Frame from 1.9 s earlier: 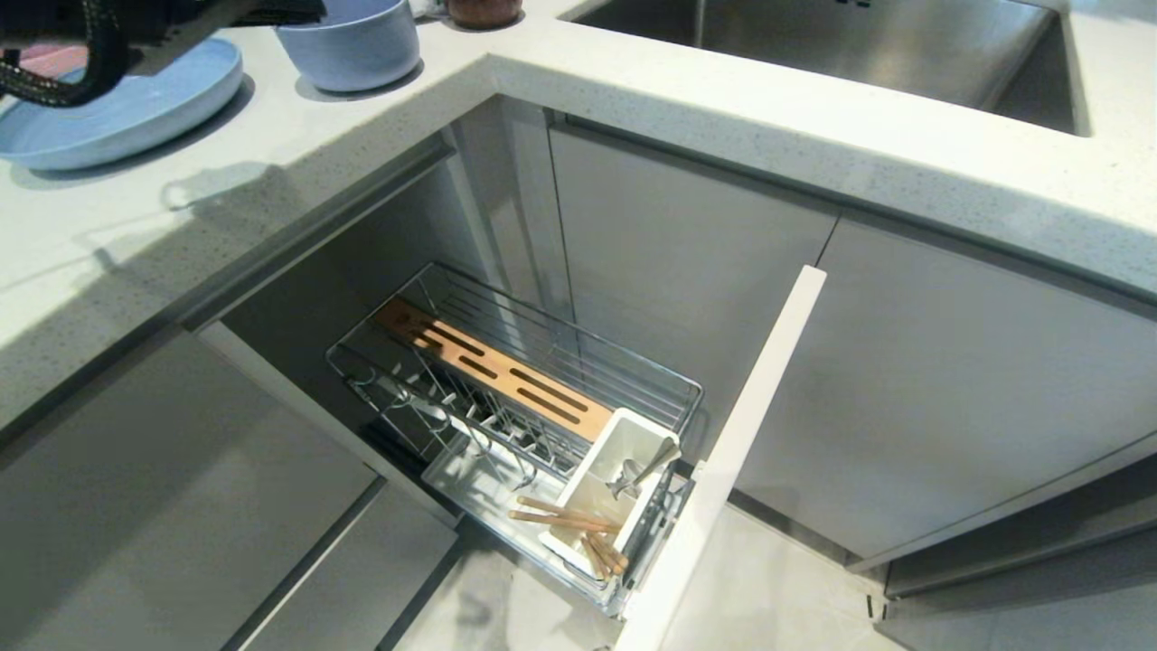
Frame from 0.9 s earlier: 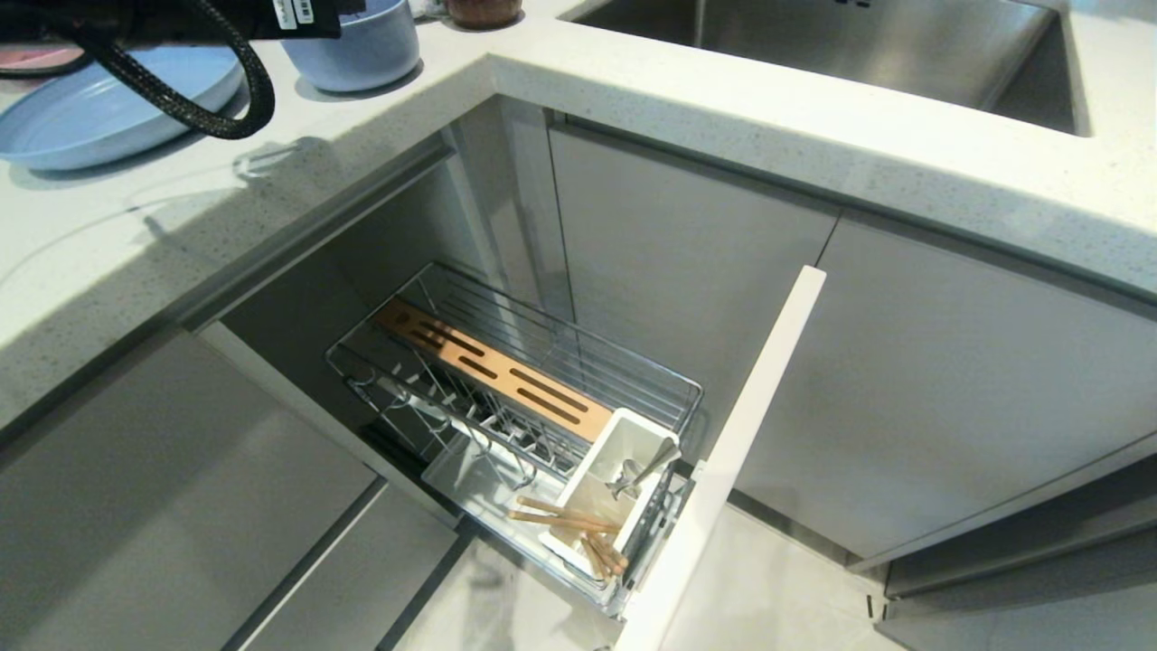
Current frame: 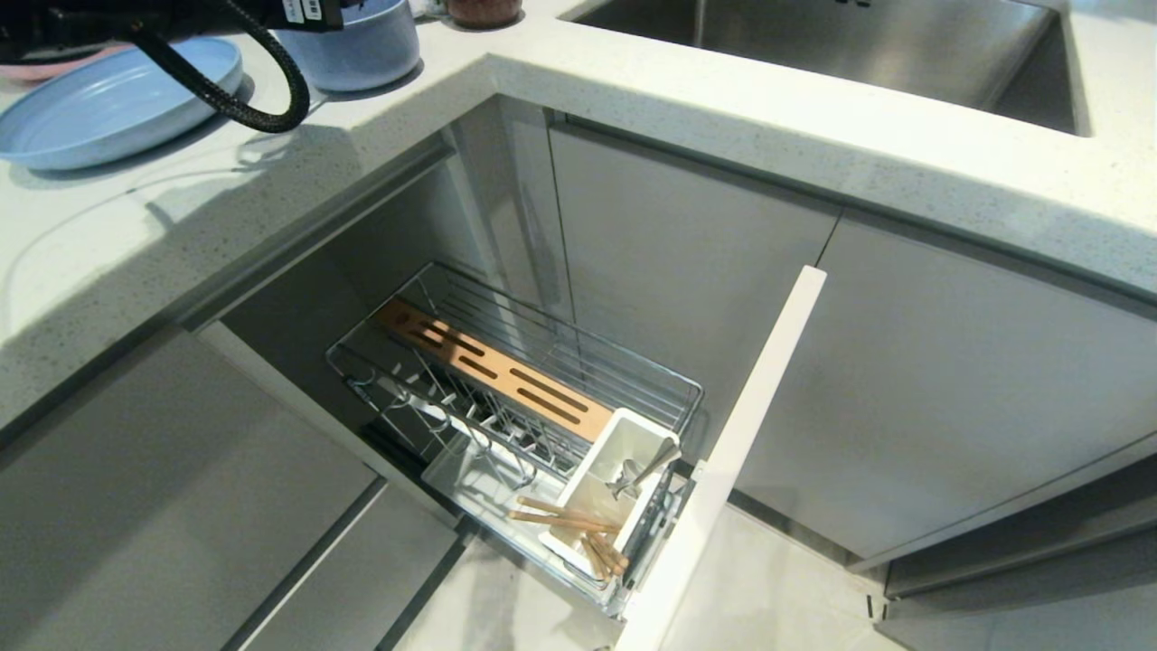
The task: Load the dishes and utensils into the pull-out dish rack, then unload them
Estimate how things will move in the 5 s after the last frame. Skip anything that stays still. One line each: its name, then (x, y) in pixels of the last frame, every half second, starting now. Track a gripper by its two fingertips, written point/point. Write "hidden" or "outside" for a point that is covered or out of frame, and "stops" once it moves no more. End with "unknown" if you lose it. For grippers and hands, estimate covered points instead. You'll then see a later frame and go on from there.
blue bowl: (347, 38) (347, 38) (338, 32) (324, 29) (318, 29) hidden hidden hidden hidden hidden (488, 239)
robot's left gripper: outside outside/(416, 14) (300, 20)/(414, 44) (317, 38)/(429, 63) (346, 56)/(407, 69) (357, 44)/(396, 53) (350, 19)/(377, 24) outside outside (424, 36)/(453, 15) (517, 199)/(540, 181)

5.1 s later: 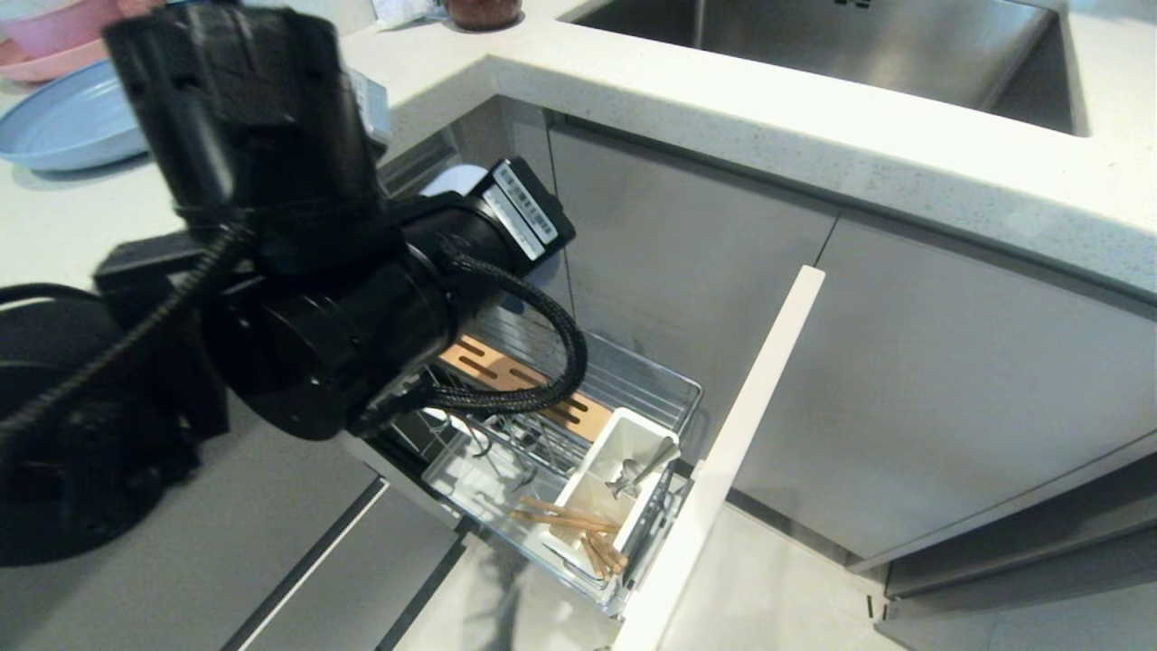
blue bowl: (488, 239) hidden (555, 316) (563, 323) (573, 330) (568, 344) stops
robot's left gripper: (531, 217)/(553, 201) (574, 313)/(590, 298) (578, 307)/(591, 292) (595, 312)/(608, 298) (602, 307)/(613, 293) (607, 328)/(618, 315) (603, 339)/(621, 319) (590, 335)/(628, 291) (558, 307)/(600, 258) (549, 223)/(550, 222) (462, 80)/(463, 78)

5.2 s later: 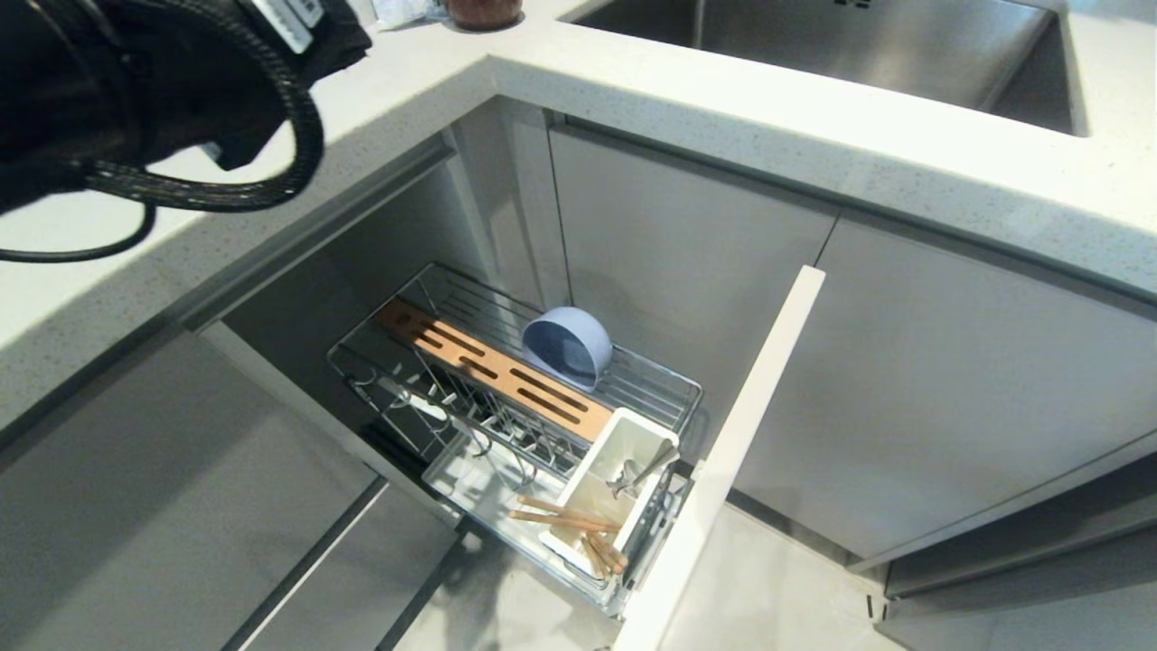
blue plate: hidden (116, 105) (116, 105) (116, 105) (116, 105) (116, 105) (116, 105) (112, 91) (90, 119) (102, 99) (120, 72)
robot's left gripper: (360, 35)/(362, 33) (115, 57)/(117, 56) outside/(42, 15) (20, 47)/(147, 16) (119, 72)/(248, 45) (166, 99)/(291, 73) (179, 108)/(299, 84) (211, 100)/(265, 90) (208, 74)/(214, 73) outside outside

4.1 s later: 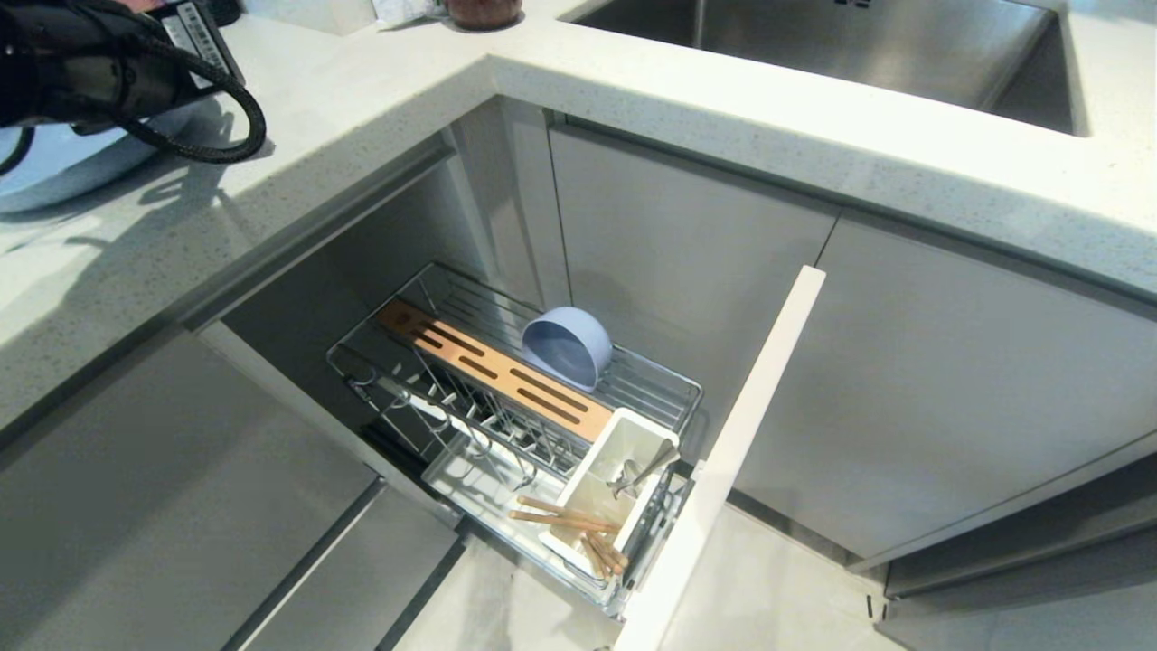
blue plate: (87, 123) (105, 96) (123, 69) (156, 48) (414, 112) (469, 232) (516, 338) (509, 353) (511, 369) stops
robot's left gripper: (200, 69)/(206, 68) outside outside outside outside (561, 73)/(564, 69) (529, 201)/(530, 199) (498, 235)/(499, 232) (488, 252)/(489, 250) (496, 278)/(496, 276) (488, 292)/(489, 290)

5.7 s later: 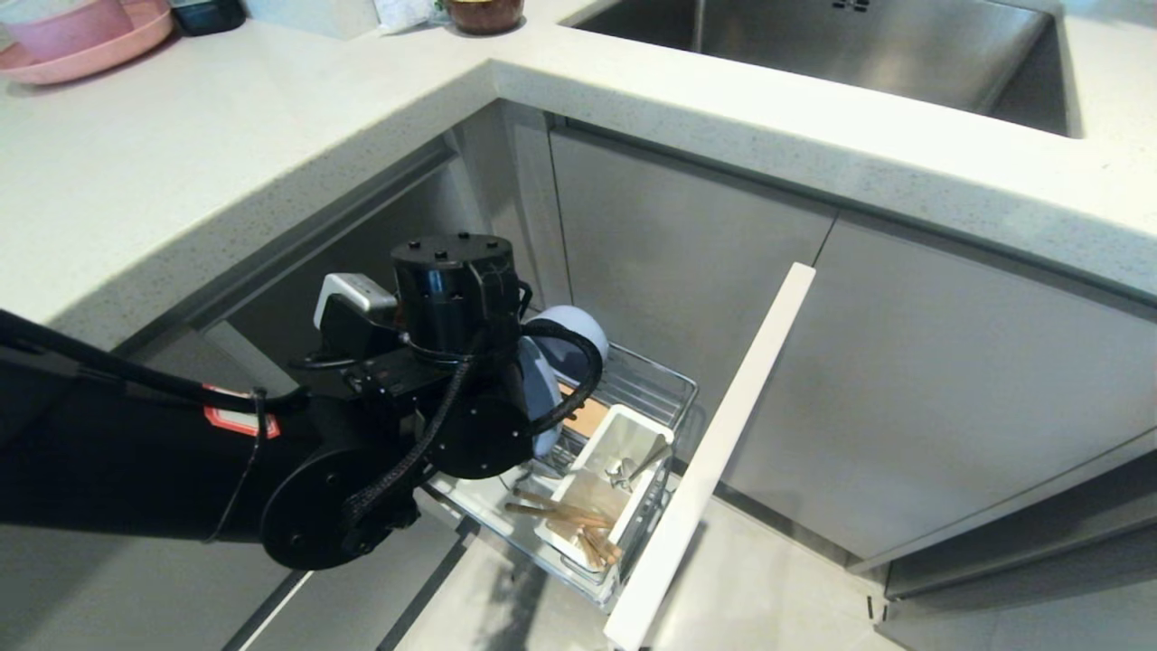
robot's left gripper: (476, 309)/(477, 307) (478, 315)/(478, 314) (477, 334)/(490, 309) (461, 359)/(497, 297) (441, 354)/(495, 274) (426, 283)/(429, 278) (283, 149)/(284, 147) outside outside stops

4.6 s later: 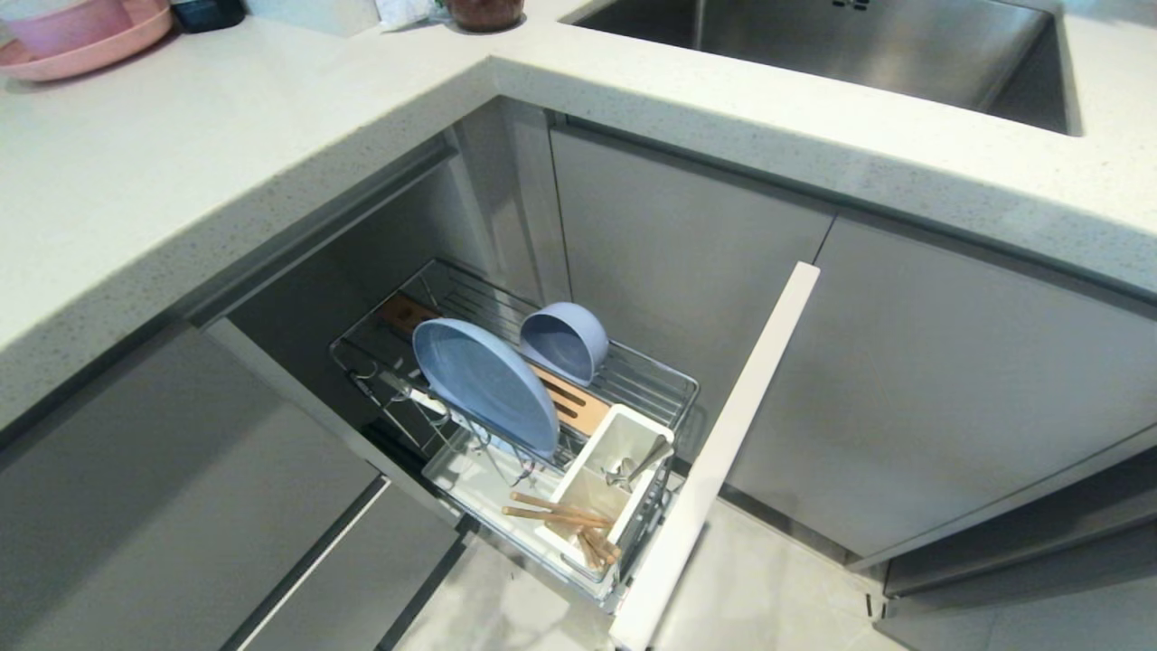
robot's left gripper: outside outside outside outside outside outside outside outside (236, 35)/(238, 33) (444, 230)/(446, 229) (491, 307)/(497, 306)

